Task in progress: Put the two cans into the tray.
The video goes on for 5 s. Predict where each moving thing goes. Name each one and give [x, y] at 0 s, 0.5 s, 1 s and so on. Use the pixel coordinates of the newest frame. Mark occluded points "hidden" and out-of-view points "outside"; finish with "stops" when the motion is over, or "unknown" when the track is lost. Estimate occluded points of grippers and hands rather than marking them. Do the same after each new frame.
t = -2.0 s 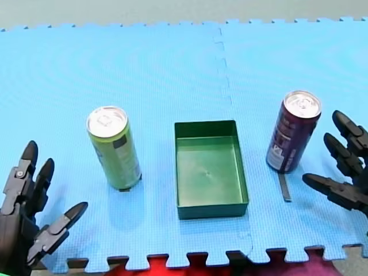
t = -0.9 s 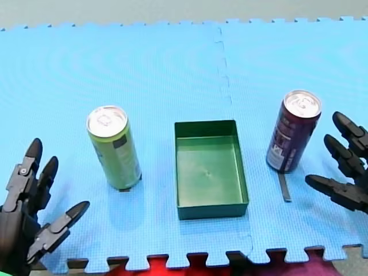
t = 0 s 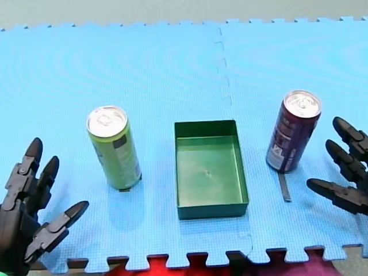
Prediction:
robot's right hand: [322, 162] [321, 162] [312, 157] [310, 155] [308, 151] [304, 147] [299, 143] [298, 142] [293, 142] [290, 140] [287, 139]

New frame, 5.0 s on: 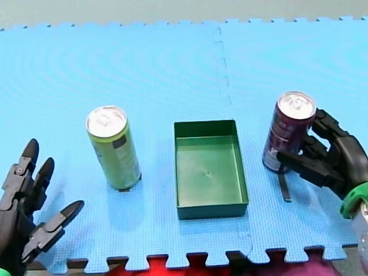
purple drink can: [289, 132] [289, 132] [289, 132] [289, 132] [288, 132] [285, 131] [281, 129] [280, 129] [284, 133] [287, 135] [291, 132]
robot's left hand: [62, 181] [61, 182] [61, 182] [59, 180] [59, 179] [60, 180] [59, 182] [58, 183] [58, 184] [56, 184] [55, 184]
robot's right hand: [287, 139] [285, 136] [282, 138] [281, 141] [281, 141] [278, 136] [275, 133] [275, 133] [268, 136] [271, 145] [274, 140]

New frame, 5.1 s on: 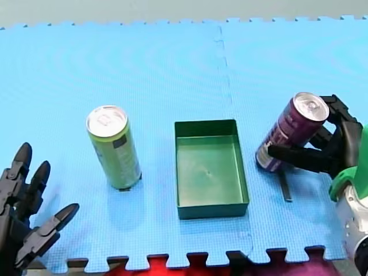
purple drink can: [292, 132] [294, 122] [292, 108] [290, 94] [275, 87] [257, 85] [235, 87] [222, 101] [217, 112] [217, 113] [220, 112]
robot's left hand: [55, 184] [56, 183] [59, 182] [61, 182] stops
robot's right hand: [274, 139] [274, 126] [274, 111] [270, 103] [252, 96] [238, 94] [215, 100] [200, 111] [202, 123] [203, 125] [206, 124]

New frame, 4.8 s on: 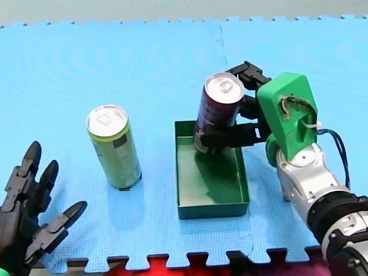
purple drink can: [219, 112] [224, 112] [228, 111] [229, 115] [228, 120] [227, 123] [227, 123] [225, 121] stops
robot's right hand: [205, 124] [210, 123] [214, 122] [215, 127] [216, 132] [216, 135] [216, 136] [214, 129] [217, 125] [217, 124] [218, 129]

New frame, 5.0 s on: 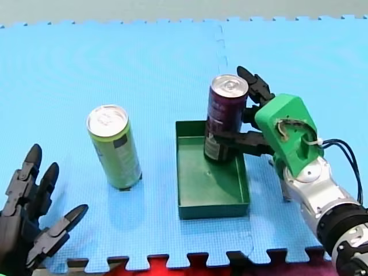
robot's left hand: [65, 185] [65, 185] [65, 186] [65, 186] [65, 186] [65, 186] [62, 185] [60, 184] [55, 181] [64, 172] [70, 167]
robot's right hand: [218, 128] [219, 126] [219, 126] [222, 127] [225, 129] [233, 127] [256, 122] [279, 128] [292, 138] [288, 141] [288, 141]

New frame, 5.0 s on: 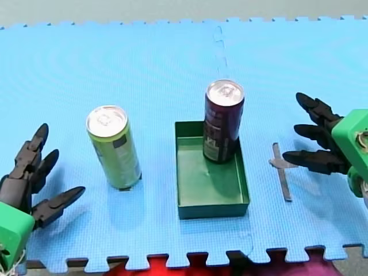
robot's left hand: [71, 167] [78, 166] [86, 162] [88, 156] [91, 150] [85, 147] [84, 148] [88, 152] [87, 152] [86, 151] [89, 154]

